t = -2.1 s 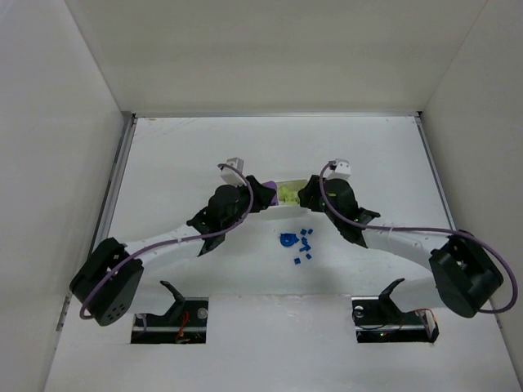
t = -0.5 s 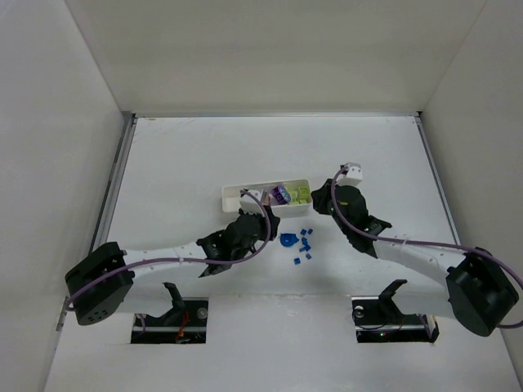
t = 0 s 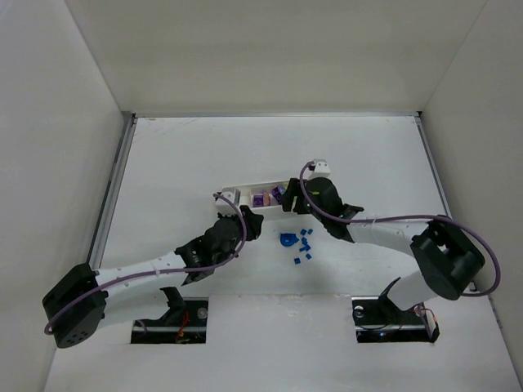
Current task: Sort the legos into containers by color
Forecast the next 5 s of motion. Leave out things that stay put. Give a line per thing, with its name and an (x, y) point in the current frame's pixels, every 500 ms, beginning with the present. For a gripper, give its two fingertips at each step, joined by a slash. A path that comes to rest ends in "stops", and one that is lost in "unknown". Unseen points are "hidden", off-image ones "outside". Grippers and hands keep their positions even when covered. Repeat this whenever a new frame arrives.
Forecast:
purple rounded lego with paw print: (279, 194) (279, 194) hidden (272, 192) stops
robot's left gripper: (253, 214)/(262, 215) (250, 213)/(258, 213) (245, 213)/(253, 213) (245, 213)/(253, 213) (244, 213)/(253, 213) (251, 223)/(261, 223) (272, 234)/(290, 240) (280, 233)/(298, 240) (283, 232)/(297, 236) (275, 215)/(289, 217) (232, 191)/(246, 188)
robot's right gripper: (281, 197)/(298, 197) (273, 197)/(287, 198) (258, 193)/(272, 191) (270, 192)/(289, 192) (258, 197)/(273, 196) (271, 194)/(283, 192) (305, 221)/(317, 222) (310, 229)/(327, 233) (310, 237)/(325, 240) (302, 245)/(315, 245) (297, 243)/(312, 243)

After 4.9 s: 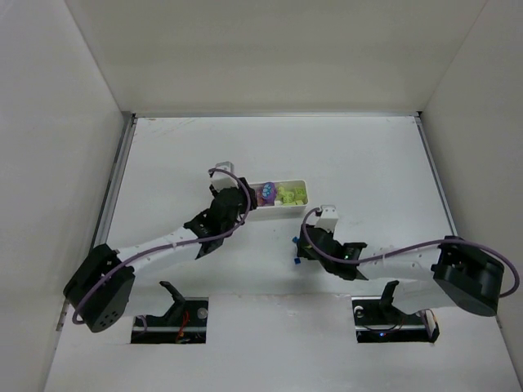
robot's left gripper: (238, 192)/(252, 190) (228, 199)/(242, 196) (226, 199)/(243, 196) (228, 195)/(244, 192) (215, 212)/(227, 209) (217, 223)/(229, 221) (261, 241)/(274, 244) (288, 242)/(301, 246) (293, 238)/(304, 241) (294, 235)/(301, 237) (288, 237)/(293, 239)
robot's right gripper: (298, 242)/(312, 242) (299, 242)/(311, 242) (303, 241)/(308, 240) (301, 237)/(305, 237) (249, 211)/(254, 210) (228, 199)/(240, 198) (289, 219)/(294, 219) (313, 234)/(321, 236) (318, 238)/(326, 240) (316, 238)/(325, 240) (313, 236)/(324, 238)

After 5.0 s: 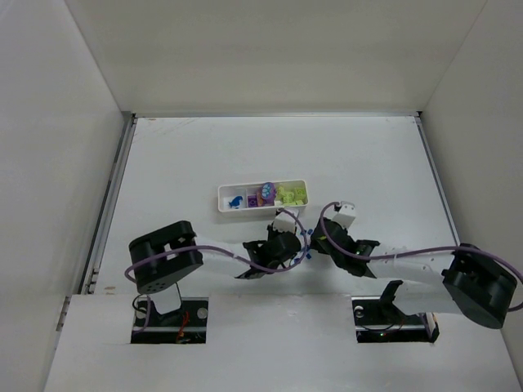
small blue lego: (310, 231) hidden hidden hidden hidden hidden (234, 201) (234, 201) (234, 201) (234, 201) hidden
robot's left gripper: (287, 237)/(292, 239) (264, 221)/(270, 222) (232, 202)/(237, 201) (225, 202)/(231, 201) (217, 195)/(227, 192) (215, 218)/(224, 216) (268, 251)/(277, 254) (292, 261)/(301, 265) (297, 259)/(305, 262) (297, 257)/(302, 258) (268, 229)/(273, 229)
robot's right gripper: (312, 235)/(323, 237) (308, 230)/(316, 231) (311, 227)/(312, 227) (299, 221)/(300, 221) (258, 205)/(259, 205) (232, 197)/(242, 196) (284, 209)/(288, 209) (310, 227)/(316, 228) (313, 229)/(320, 231) (314, 232)/(322, 234) (306, 253)/(315, 253)

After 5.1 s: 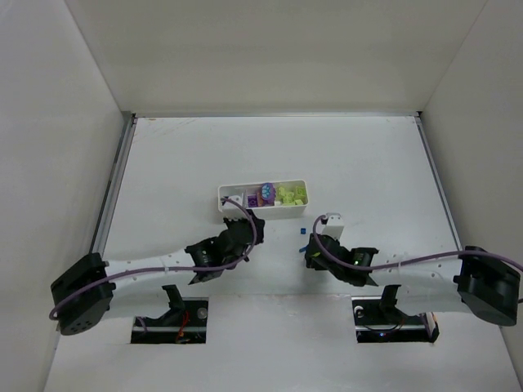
robot's left gripper: (258, 220)/(263, 220) (231, 207)/(236, 206) (231, 204)/(236, 203) (228, 199)/(237, 198) (214, 197)/(224, 195) (226, 224)/(236, 223) (281, 246)/(289, 248) (296, 250)/(303, 252) (302, 246)/(307, 248) (289, 246)/(293, 248) (279, 238)/(285, 239)
robot's right gripper: (306, 255)/(315, 255) (305, 254)/(309, 253) (304, 257)/(306, 257) (289, 248)/(291, 247) (248, 211)/(250, 211) (236, 195)/(243, 195) (289, 217)/(293, 217) (312, 231)/(316, 232) (315, 239)/(322, 240) (305, 250)/(316, 251) (302, 248)/(312, 249)

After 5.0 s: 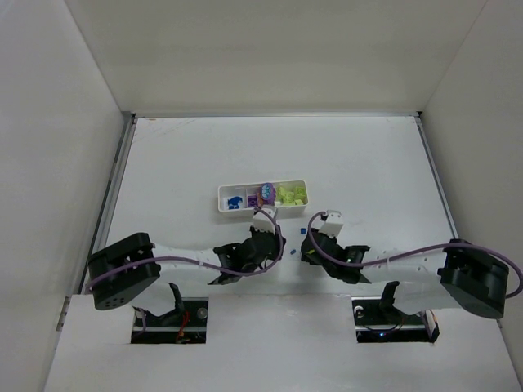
tiny blue lego: (293, 252) hidden hidden (293, 252) hidden hidden hidden hidden (235, 198) stops
robot's left gripper: (279, 238)/(285, 239) (274, 241)/(282, 243) (273, 244)/(284, 247) (285, 250)/(295, 254) (294, 247)/(298, 248) (285, 237)/(288, 238) (239, 194)/(243, 194) (219, 196)/(230, 193) (188, 197)/(198, 190) (191, 200)/(203, 192) (193, 201)/(204, 192)
robot's right gripper: (302, 248)/(312, 249) (300, 244)/(306, 244) (303, 247)/(306, 247) (311, 240)/(315, 240) (312, 242)/(316, 242) (313, 241)/(317, 241) (295, 242)/(298, 242) (262, 226)/(265, 225) (235, 198)/(244, 197) (273, 208)/(279, 208) (296, 234)/(310, 234)

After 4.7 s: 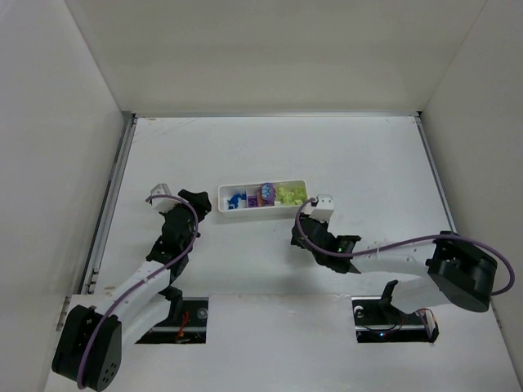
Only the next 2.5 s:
robot's right gripper: (293, 229)/(307, 229) (296, 230)/(304, 231) (294, 233)/(298, 233) (240, 205)/(244, 205) (242, 195)/(254, 195) (320, 216)/(322, 217)

